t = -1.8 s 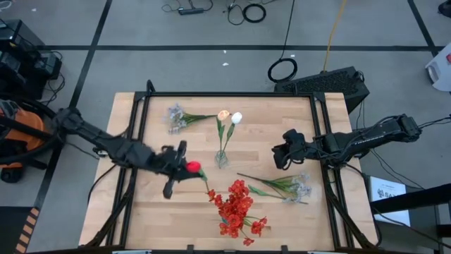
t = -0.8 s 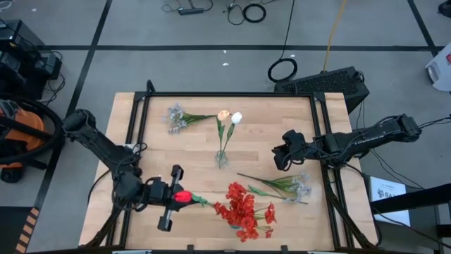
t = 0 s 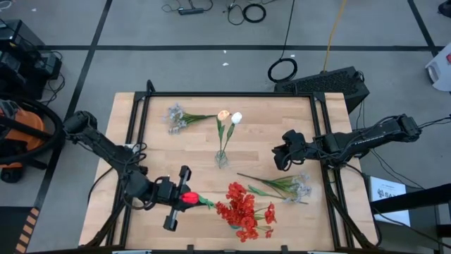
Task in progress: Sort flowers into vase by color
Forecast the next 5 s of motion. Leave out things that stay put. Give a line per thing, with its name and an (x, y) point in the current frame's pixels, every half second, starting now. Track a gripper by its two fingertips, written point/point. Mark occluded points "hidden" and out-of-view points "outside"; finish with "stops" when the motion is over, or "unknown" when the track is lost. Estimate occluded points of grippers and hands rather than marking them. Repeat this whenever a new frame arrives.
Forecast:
red tulip: (204, 202) (210, 203) (212, 203) (214, 202) (215, 202) (215, 202) (214, 204) (214, 205) (213, 208) (211, 212) (210, 214)
red flower bunch: (245, 212) (245, 212) (246, 212) (246, 212) (246, 212) (245, 212) (244, 211) (239, 204) (232, 203) (227, 209) (228, 222)
teal vase: (235, 221) (236, 222) (237, 222) (237, 223) (237, 223) (237, 223) (235, 221) (229, 217) (225, 215) (224, 216) hidden
robot's left gripper: (207, 203)/(207, 203) (212, 203)/(212, 203) (213, 203)/(213, 203) (216, 201)/(216, 201) (216, 200)/(216, 200) (217, 201)/(217, 201) (216, 203)/(216, 203) (216, 205)/(216, 205) (214, 209)/(214, 209) (211, 211)/(211, 211) (211, 212)/(210, 216)
robot's right gripper: (272, 150)/(274, 149) (273, 157)/(274, 156) (273, 168)/(274, 166) (278, 185)/(278, 185) (273, 198)/(273, 198) (261, 212)/(261, 212) (245, 228)/(245, 228) (235, 222)/(235, 222) (232, 217)/(232, 217) stops

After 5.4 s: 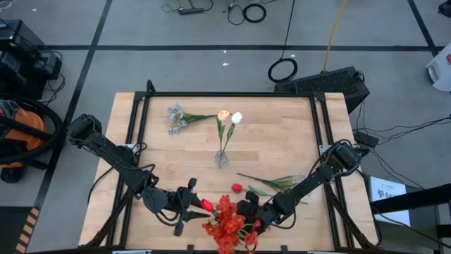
pale blue flower bunch: (282, 186) (282, 186) (282, 186) (282, 186) (282, 186) (282, 186) (286, 184) (285, 155) (277, 146) (272, 146) (268, 147)
robot's left gripper: (211, 211)/(210, 217) (206, 204)/(205, 209) (195, 178)/(196, 183) (194, 161)/(197, 165) (192, 160)/(195, 164) (191, 163)/(193, 167) (191, 164)/(193, 168) (191, 164)/(193, 168) stops
robot's right gripper: (233, 219)/(233, 219) (260, 206)/(260, 206) (280, 186)/(280, 186) (276, 171)/(276, 171) (276, 181)/(277, 179) (273, 186)/(275, 178) (278, 186)/(277, 180) (282, 158)/(281, 157) (273, 153)/(271, 152) (272, 150)/(268, 147) (270, 148)/(276, 147)

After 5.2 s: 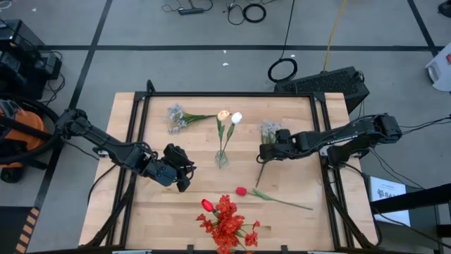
pale blue flower bunch: (267, 147) (268, 147) (264, 146) (263, 147) (260, 149) (255, 152) (261, 147) (272, 114) (254, 122) (230, 129) (222, 132)
robot's left gripper: (195, 163)/(197, 168) (195, 163)/(197, 167) (192, 162)/(194, 167) (184, 152)/(186, 156) (181, 150)/(183, 154) (181, 152)/(182, 155) (183, 144)/(185, 149) (184, 133)/(187, 136) (183, 124)/(185, 127) stops
robot's right gripper: (270, 151)/(276, 151) (265, 160)/(271, 160) (261, 162)/(266, 162) (258, 161)/(263, 162) (258, 162)/(263, 162) (268, 165)/(268, 165) (270, 155)/(270, 155) (257, 128)/(257, 128) (239, 132)/(239, 132) (218, 137)/(218, 137) (217, 139)/(217, 139)

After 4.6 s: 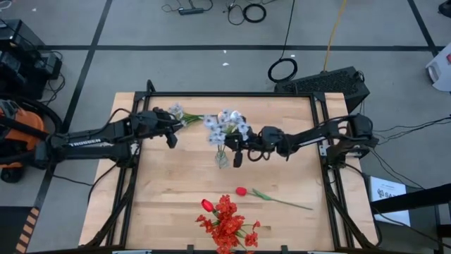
pale blue flower bunch: (225, 130) (221, 133) (223, 129) (228, 134) (233, 138) (238, 143) stops
robot's left gripper: (181, 122)/(183, 126) (181, 122)/(183, 125) (181, 121)/(183, 125) (181, 120)/(183, 124) (182, 119)/(184, 123) (188, 114)/(190, 118) (203, 114)/(204, 117) (204, 117)/(205, 120) (189, 129)/(189, 129) (190, 128)/(190, 128) (174, 128)/(174, 128)
robot's right gripper: (216, 138)/(216, 138) (217, 141)/(217, 141) (218, 142)/(219, 140) (222, 148)/(224, 142) (241, 148)/(242, 142) (256, 151)/(259, 146) (260, 153)/(262, 147) (259, 153)/(262, 147) (259, 151)/(261, 146) (259, 148)/(261, 142) (259, 148)/(261, 142)

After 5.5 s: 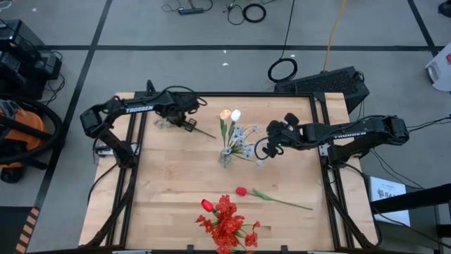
pale blue flower bunch: (180, 122) (180, 122) (180, 122) (180, 122) (180, 122) (180, 122) (178, 124) (179, 123) (178, 123) (183, 120) (185, 111)
robot's left gripper: (177, 122)/(178, 123) (179, 121)/(180, 121) (181, 123)/(182, 123) (189, 122)/(189, 121) (189, 123)/(192, 121) (191, 125)/(195, 122) (191, 130)/(195, 127) (190, 129)/(194, 125) (188, 132)/(192, 128) (188, 130)/(189, 130) (182, 132)/(183, 133)
robot's right gripper: (267, 133)/(270, 128) (278, 138)/(278, 138) (267, 128)/(267, 128) (269, 112)/(269, 112) stops

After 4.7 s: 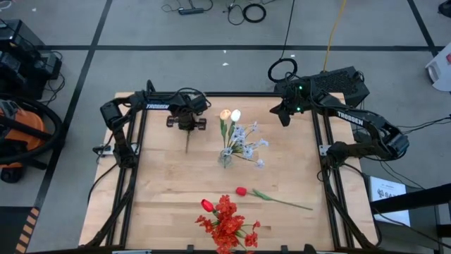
pale blue flower bunch: (187, 119) (183, 106) (179, 94) (189, 103) (211, 121) (223, 126) (225, 129) (226, 133) stops
robot's left gripper: (188, 132)/(188, 132) (183, 131)/(183, 131) (190, 119)/(190, 119) (199, 123)/(199, 123) (217, 137)/(217, 137) (225, 141)/(225, 142) (226, 143)/(226, 145) (226, 144)/(226, 150) (220, 146)/(220, 154) (203, 144)/(204, 153) (194, 149)/(195, 157)
robot's right gripper: (269, 111)/(269, 111) (273, 118)/(273, 118) (273, 118)/(273, 118) (268, 111)/(268, 111) (268, 110)/(268, 110) (269, 114)/(269, 114) (269, 115)/(269, 115) (269, 115)/(269, 115) (284, 112)/(284, 112) (298, 140)/(298, 140) (282, 173)/(282, 173)

